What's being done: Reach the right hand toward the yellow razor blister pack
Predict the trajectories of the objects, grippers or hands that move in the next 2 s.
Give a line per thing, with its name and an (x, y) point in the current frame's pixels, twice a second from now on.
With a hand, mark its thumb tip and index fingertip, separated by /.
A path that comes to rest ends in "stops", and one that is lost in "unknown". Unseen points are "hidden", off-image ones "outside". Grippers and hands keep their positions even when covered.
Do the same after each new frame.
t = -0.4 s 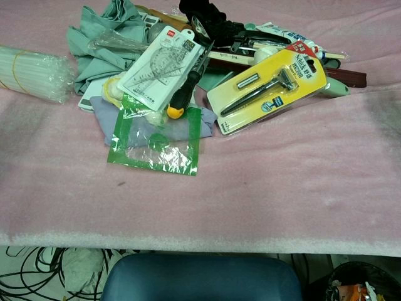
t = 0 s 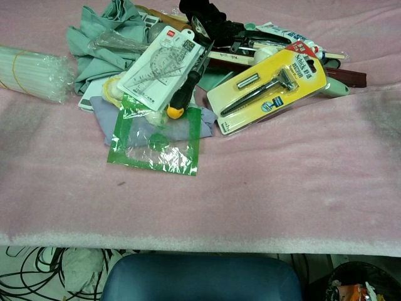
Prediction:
small white ball: (266, 58) (266, 58) (266, 58) (265, 60) (262, 66)
black robot hand: outside outside (361, 75)/(360, 39) (314, 82)/(316, 58) (300, 80)/(305, 62)

